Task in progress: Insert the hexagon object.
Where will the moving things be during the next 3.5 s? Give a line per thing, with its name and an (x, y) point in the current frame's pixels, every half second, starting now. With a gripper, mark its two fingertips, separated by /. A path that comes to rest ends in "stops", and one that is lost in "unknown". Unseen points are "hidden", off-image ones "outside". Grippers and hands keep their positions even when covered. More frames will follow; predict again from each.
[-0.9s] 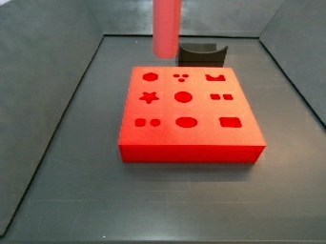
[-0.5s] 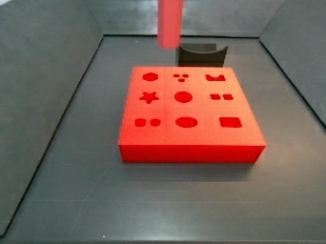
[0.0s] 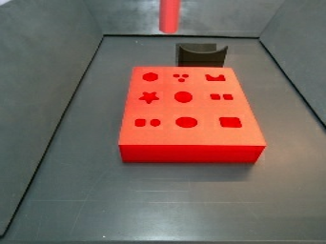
red hexagonal peg: (170, 9) (165, 16) (161, 23) (156, 30) (152, 36) (151, 40) (154, 48) (149, 58)
robot gripper: outside outside outside (149, 13)/(167, 10) (146, 21)/(164, 17) (144, 26)/(162, 23) (147, 37)/(165, 33) (142, 46)/(160, 42)

